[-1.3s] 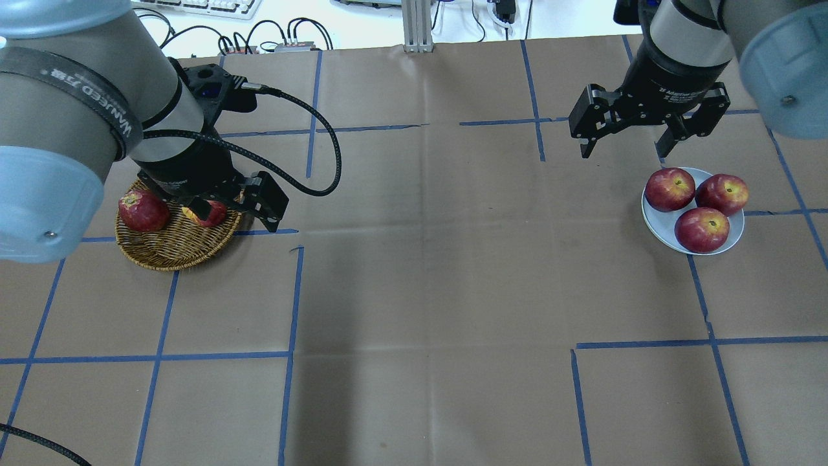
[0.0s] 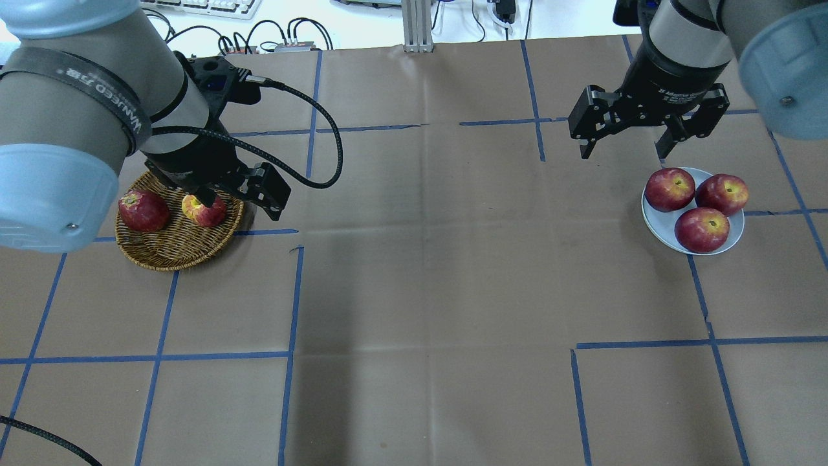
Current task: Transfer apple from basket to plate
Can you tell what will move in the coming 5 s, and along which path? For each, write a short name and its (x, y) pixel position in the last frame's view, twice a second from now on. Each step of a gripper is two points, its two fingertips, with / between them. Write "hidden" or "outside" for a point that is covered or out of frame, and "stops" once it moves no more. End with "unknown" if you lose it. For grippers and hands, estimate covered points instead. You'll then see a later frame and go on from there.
red-yellow apple: (204, 207) (204, 207) (204, 207) (204, 207) (204, 207) (204, 207) (206, 201) (226, 183) (278, 171) (351, 188) (402, 202)
robot's left gripper: (215, 202)/(276, 213) (207, 212)/(264, 224) (176, 220)/(221, 239) (172, 215)/(204, 239) (172, 201)/(199, 226) (181, 202)/(206, 226) (188, 206)/(208, 226) (200, 183)/(216, 194) (275, 175)/(296, 183) (359, 197)/(382, 201) (390, 212)/(412, 216)

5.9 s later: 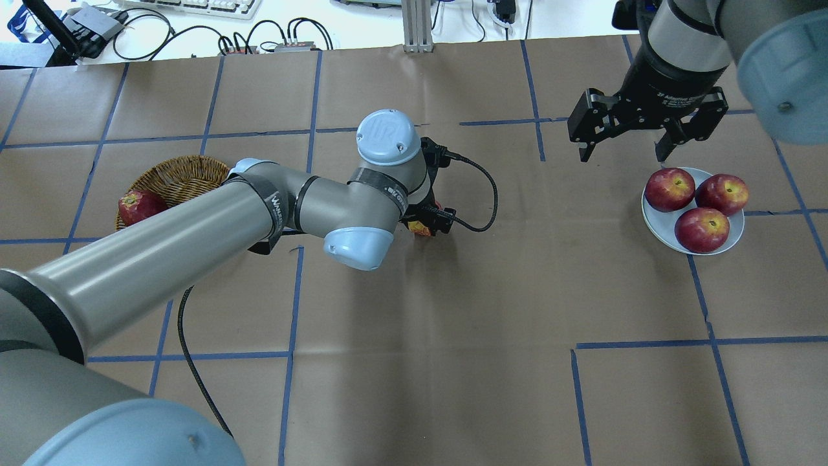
red-yellow apple: (424, 217) (429, 220) (431, 219) (431, 219) (431, 219) (431, 219) (431, 219) (431, 219) (431, 219) (431, 218) (439, 204)
robot's left gripper: (411, 224)/(433, 229) (410, 225)/(439, 232) (396, 206)/(441, 217) (319, 168)/(370, 178) (227, 186)/(288, 197) (215, 199)/(276, 211) stops
robot's right gripper: (585, 155)/(655, 155) (585, 155)/(656, 155) (585, 156)/(655, 156) (585, 156)/(655, 156) (583, 152)/(652, 152) (529, 152)/(595, 154) (431, 161)/(489, 164) (402, 184)/(452, 187) (409, 207)/(455, 210) (416, 215)/(450, 218) (422, 204)/(448, 206)

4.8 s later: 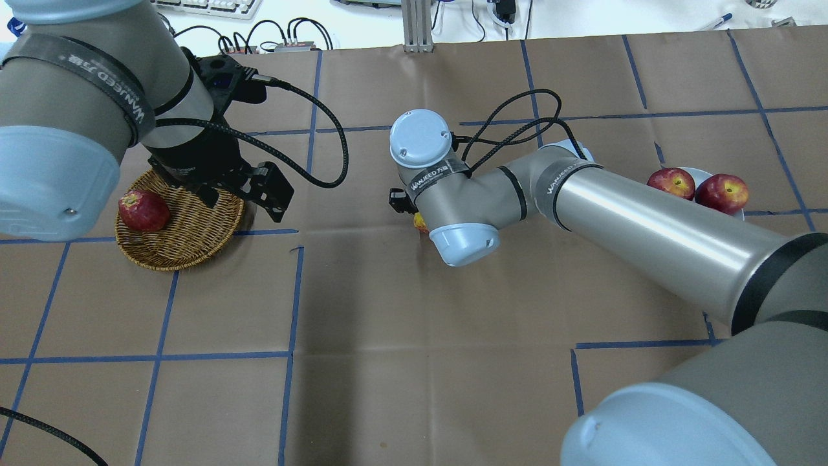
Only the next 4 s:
red-yellow apple: (432, 216) (470, 184) (617, 148) (712, 162) (721, 180) (720, 185) stops
robot's right gripper: (420, 212)/(448, 214) (449, 178)/(477, 180) (591, 147)/(625, 146) (694, 164)/(728, 162) (701, 178)/(731, 176) (701, 185)/(730, 183) (701, 183)/(736, 181) (699, 153)/(753, 150) (667, 128)/(727, 128)

